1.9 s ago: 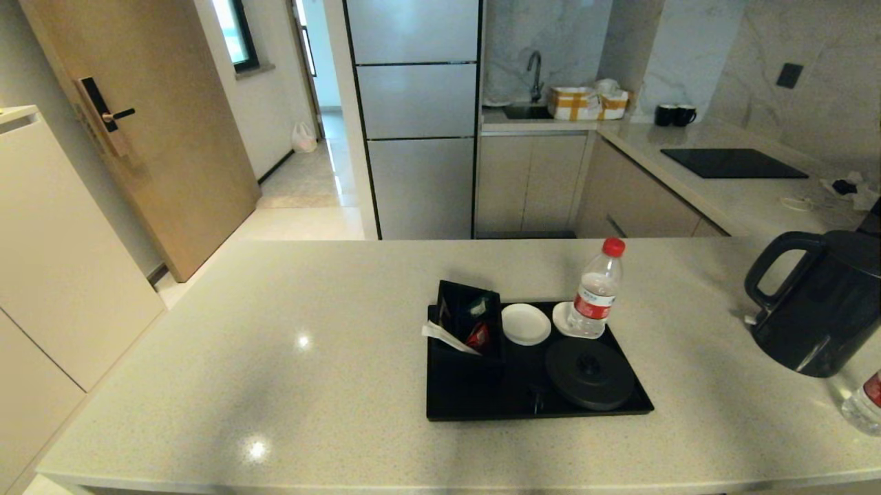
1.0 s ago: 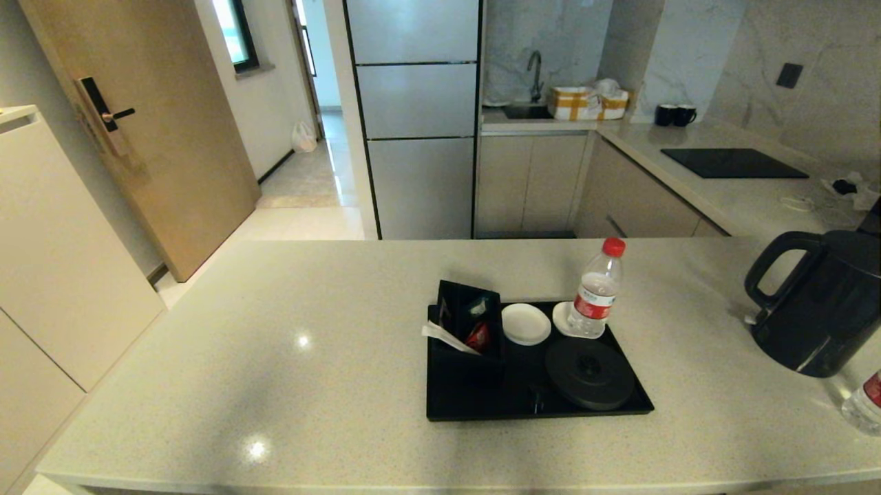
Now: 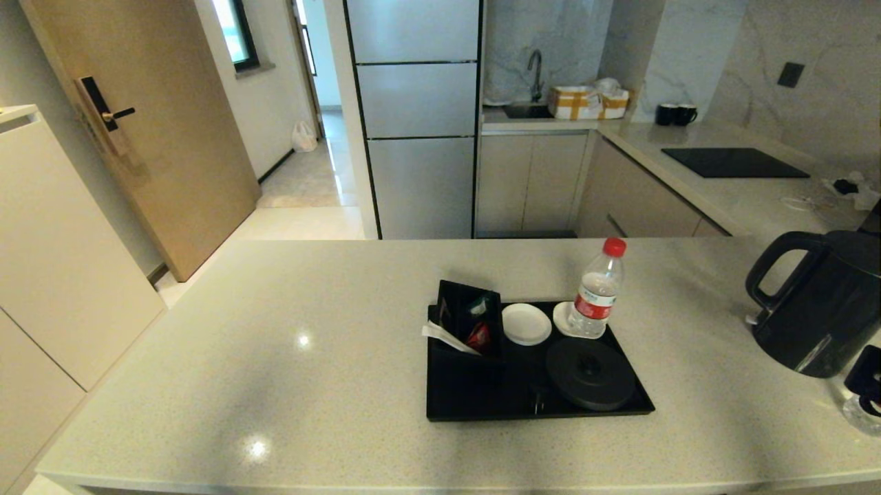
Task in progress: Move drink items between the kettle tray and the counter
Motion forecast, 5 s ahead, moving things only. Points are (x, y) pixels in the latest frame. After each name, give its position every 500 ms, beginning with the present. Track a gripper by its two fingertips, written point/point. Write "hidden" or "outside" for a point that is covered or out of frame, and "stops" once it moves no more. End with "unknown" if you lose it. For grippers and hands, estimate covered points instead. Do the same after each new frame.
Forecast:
clear water bottle with red cap: (870, 399) (870, 399) (870, 399) (870, 399) (870, 399) (870, 397) (871, 395) (871, 393) (872, 362) (801, 298) (655, 250)
robot's right gripper: outside outside outside outside (878, 374)/outside (873, 366)/outside (877, 369)/outside outside outside (772, 267)/(815, 275) (617, 255)/(649, 255)

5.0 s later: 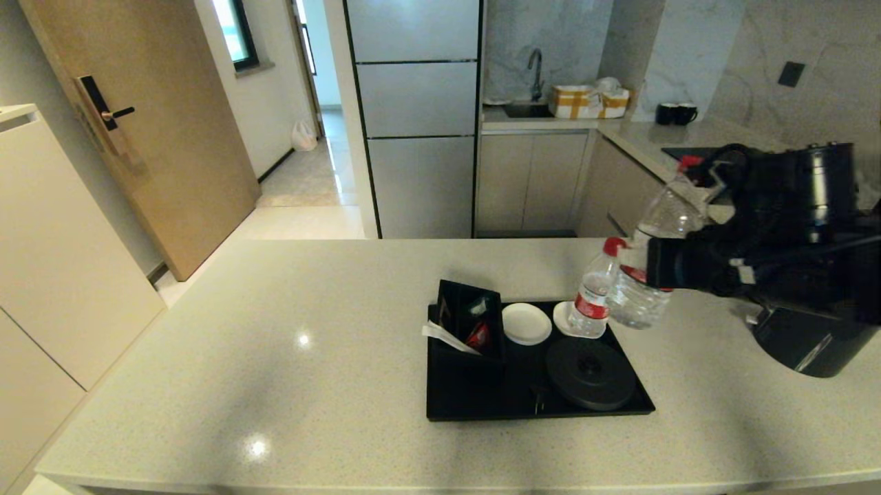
clear water bottle with red cap: (655, 250) (562, 253) (536, 263) (526, 277) (528, 282) (533, 287) stops
robot's right gripper: (617, 255)/(649, 255) (535, 257)/(563, 253) (514, 265)/(539, 261) (509, 287)/(533, 283) (506, 293)/(541, 288) (513, 296)/(561, 289) (521, 310)/(578, 300) (587, 303)/(632, 297) (761, 301)/(764, 302) (772, 302)/(775, 303) (776, 291)/(778, 291)

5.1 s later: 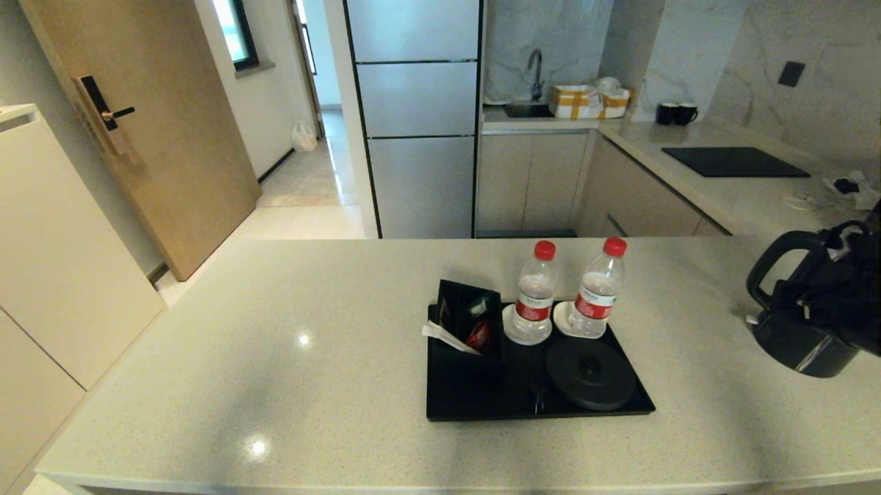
robot's right gripper: (772, 290)/(774, 291) (741, 287)/(765, 290) (722, 285)/(771, 293) (719, 269)/(779, 279) (716, 261)/(778, 271) (708, 261)/(768, 271) (707, 256)/(763, 265) (724, 262)/(746, 265) (727, 267)/(739, 269) (730, 279)/(743, 281) (737, 271)/(752, 272)

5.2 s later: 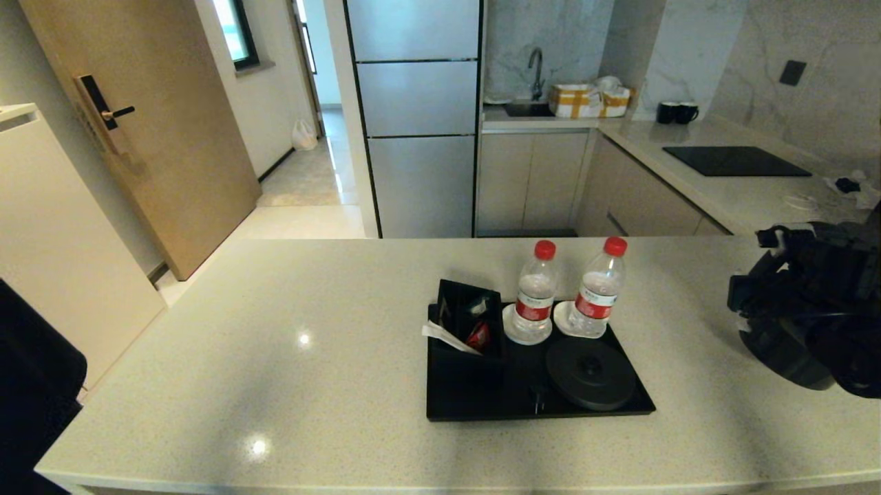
black electric kettle: (822, 302) (802, 301) (768, 303) (720, 308) (655, 317) (627, 317) (629, 315) (617, 317) (616, 322) (611, 321) (604, 319)
robot's right gripper: (738, 271)/(754, 271) (710, 274)/(726, 273) (648, 283)/(665, 279) (593, 301)/(610, 296) (541, 316)/(556, 312) (534, 316)/(548, 312) (540, 317)/(553, 313) (523, 317)/(537, 313) (520, 331)/(533, 326) (524, 344)/(537, 340) (526, 342)/(539, 339)

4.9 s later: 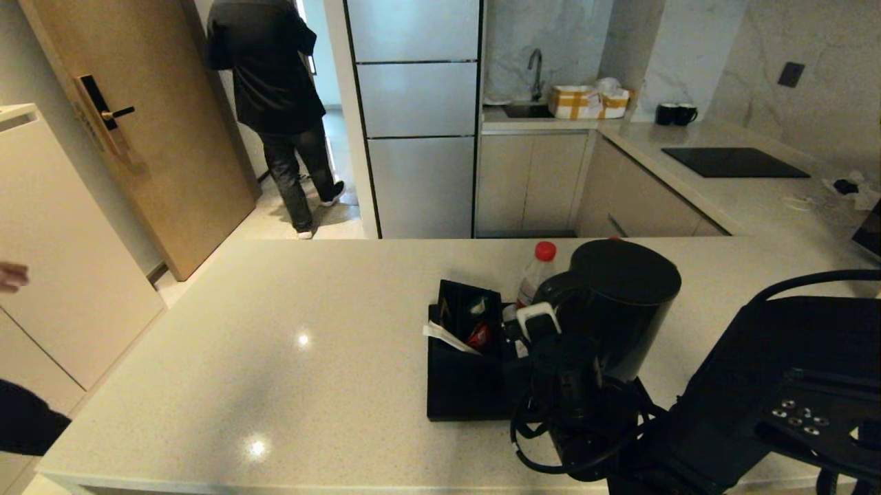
robot's right gripper: (526, 342)/(539, 338) (524, 348)/(550, 341) (515, 356)/(562, 343) (512, 367)/(568, 351) (506, 378)/(568, 359) (506, 379)/(571, 362) (523, 393)/(590, 376) (547, 387)/(619, 371) (626, 350)/(698, 344) (731, 341)/(735, 341) outside

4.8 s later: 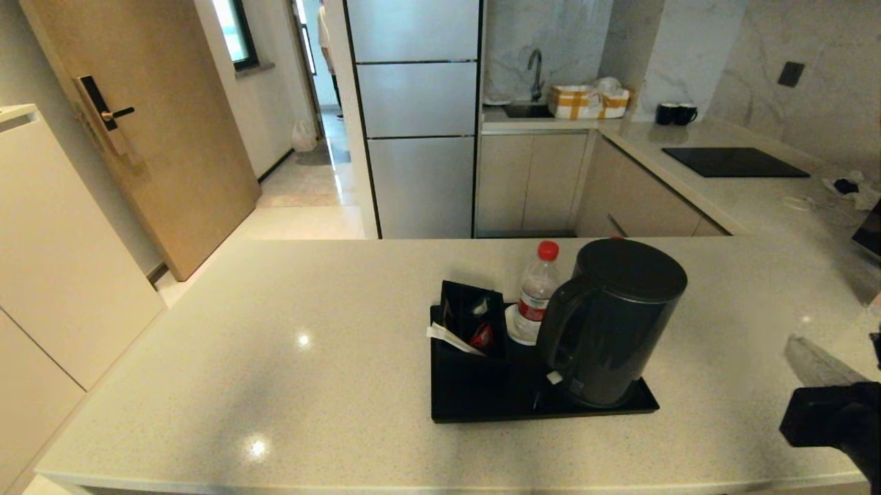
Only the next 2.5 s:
robot's right gripper: (785, 343)/(789, 343) outside outside outside stops

